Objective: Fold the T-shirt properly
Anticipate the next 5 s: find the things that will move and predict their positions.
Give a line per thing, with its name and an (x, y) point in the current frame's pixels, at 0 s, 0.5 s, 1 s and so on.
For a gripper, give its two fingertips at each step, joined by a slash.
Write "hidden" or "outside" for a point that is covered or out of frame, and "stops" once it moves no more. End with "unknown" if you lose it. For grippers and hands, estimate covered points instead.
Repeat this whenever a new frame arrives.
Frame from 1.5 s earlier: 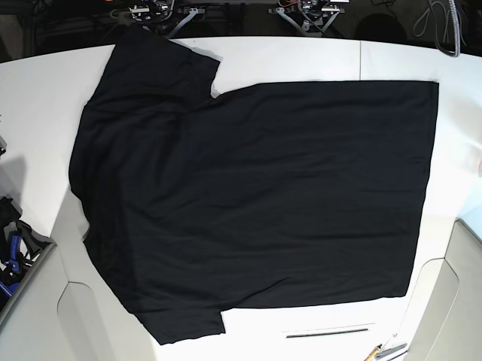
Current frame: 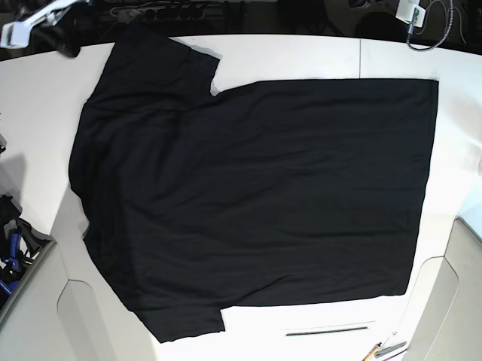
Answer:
black T-shirt: (242, 190) (242, 190) (242, 190) (242, 190) (242, 190) (243, 190) (246, 180) (249, 166) (250, 174) (250, 191) (250, 193)
robot's left gripper: (346, 7)/(345, 7) (341, 27)/(340, 27) (348, 43)/(333, 34) (400, 83)/(385, 78) (448, 102)/(435, 106) (430, 95)/(422, 98) (438, 92)/(438, 92) (466, 74)/(465, 75) (454, 137)/(453, 137) (462, 155)/(461, 155) (468, 157)/(456, 159)
robot's right gripper: (75, 49)/(75, 49) (72, 110)/(60, 107) (92, 133)/(78, 125) (100, 128)/(99, 128) (100, 128)/(99, 128) (101, 130)/(101, 129) (86, 137)/(86, 136) (76, 79)/(75, 79) (94, 156)/(93, 157) (101, 196)/(100, 195) (111, 194)/(92, 191)

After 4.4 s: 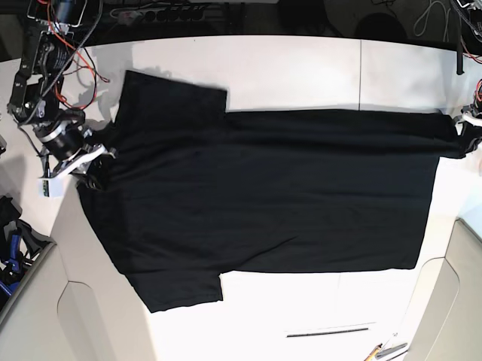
black T-shirt: (250, 191) (250, 193) (249, 193) (249, 193) (249, 193) (249, 193) (249, 193) (249, 193) (252, 199) stops
robot's left gripper: (460, 155)/(459, 155) (466, 157)/(458, 158) (466, 156)/(453, 158) (463, 153)/(451, 155) (463, 154)/(451, 155) (462, 153)/(450, 154) (462, 153)/(450, 155) (462, 152)/(449, 154) (462, 152)/(449, 154) (462, 152)/(449, 154) (451, 165)/(446, 165)
robot's right gripper: (103, 191)/(102, 191) (103, 194)/(96, 192) (105, 169)/(86, 166) (142, 108)/(126, 104) (148, 109)/(148, 109) (136, 120)/(120, 118) (135, 118)/(120, 114) (136, 115)/(136, 115) (150, 182)/(149, 181) (167, 248)/(145, 251) (137, 226)/(137, 226)

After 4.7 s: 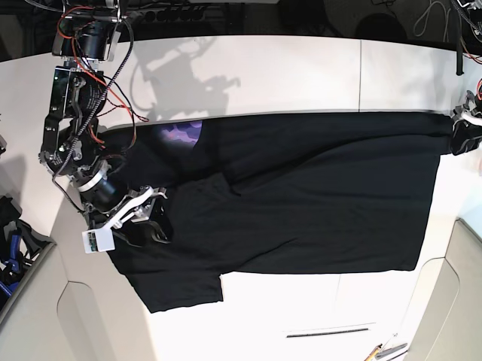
black T-shirt: (253, 202) (253, 202) (254, 181) (254, 161) (252, 145) stops
robot's left gripper: (462, 154)/(449, 155) (413, 155)/(413, 155) (414, 136)/(413, 136) (423, 91)/(422, 91) (418, 81)/(417, 81) (445, 116)/(429, 113) (443, 121)/(427, 118) (433, 144)/(417, 140) (420, 213)/(404, 213) (426, 212)/(412, 217) (430, 213)/(416, 219)
robot's right gripper: (167, 243)/(144, 246) (127, 207)/(127, 207) (115, 158)/(115, 158) (109, 114)/(109, 114) (98, 102)/(98, 102) (67, 208)/(45, 208) (103, 211)/(87, 209) (113, 206)/(112, 206) stops

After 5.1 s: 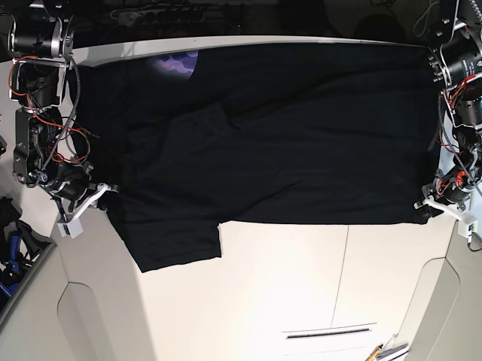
black T-shirt: (252, 144) (252, 144) (253, 133) (255, 122) (253, 111) (252, 104) (252, 104) (252, 103) (256, 97) stops
robot's left gripper: (431, 213)/(417, 218) (429, 211)/(414, 216) (431, 217)/(430, 218) (455, 190)/(454, 190) (447, 137)/(446, 137) (449, 139)/(440, 141) (449, 140)/(440, 141) (449, 140)/(440, 141) (448, 140)/(440, 141) (450, 140)/(438, 142) (472, 127)/(458, 131)
robot's right gripper: (115, 207)/(114, 206) (115, 206)/(114, 206) (103, 213)/(102, 213) (93, 176)/(92, 176) (90, 143)/(89, 144) (89, 183)/(73, 186) (117, 190)/(100, 189) (126, 185)/(126, 186) (163, 133)/(163, 133) (180, 81)/(159, 93) (164, 103)/(141, 118)

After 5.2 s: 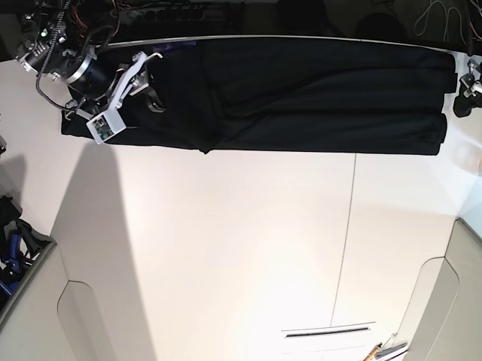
black T-shirt: (258, 96) (258, 96) (255, 96) (240, 96) (215, 97) (207, 96) (207, 97) (207, 97) (208, 98) (215, 101) (237, 102)
robot's left gripper: (468, 113)/(455, 119) (442, 105)/(435, 113) (426, 115)/(426, 116) (397, 130)/(396, 130) (284, 123)/(283, 122) (265, 116)/(262, 113) (269, 123)/(258, 114) (273, 121)/(261, 111) (273, 121)/(262, 112) (352, 109)/(351, 109) (337, 96)/(337, 96)
robot's right gripper: (162, 112)/(139, 126) (162, 114)/(139, 127) (162, 114)/(139, 127) (103, 131)/(79, 137) (63, 135)/(39, 136) (63, 135)/(39, 136) (60, 133)/(36, 135) (76, 108)/(56, 105) (94, 111)/(89, 109) (90, 131)/(89, 131) (207, 133)/(206, 134)

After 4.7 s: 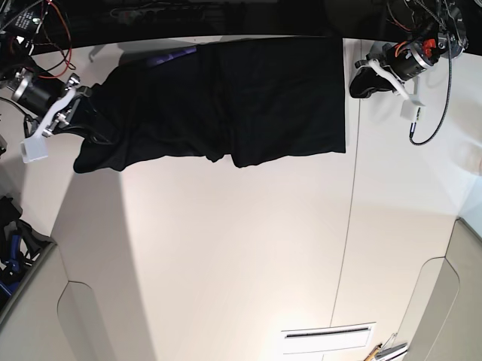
black T-shirt: (220, 103) (248, 101) (270, 99) (270, 99) (270, 99) (270, 99) (271, 105) (278, 111) (282, 114) (276, 122) (153, 151)
robot's left gripper: (351, 98)/(350, 97) (333, 95)/(332, 95) (333, 95)/(332, 95) (333, 95)/(332, 95) (341, 106)/(340, 106) (310, 97)/(309, 96) (308, 85)/(308, 84) (318, 162)/(317, 162) (381, 169)/(380, 169) (394, 149)/(393, 149) (394, 151)/(393, 151)
robot's right gripper: (111, 144)/(110, 144) (255, 130)/(254, 131) (301, 118)/(299, 119) (320, 116)/(306, 128) (328, 132)/(312, 149) (240, 171)/(240, 171) (232, 136)/(232, 136) (240, 114)/(240, 114) (292, 122)/(292, 122) (278, 105)/(278, 105) (147, 166)/(147, 166)

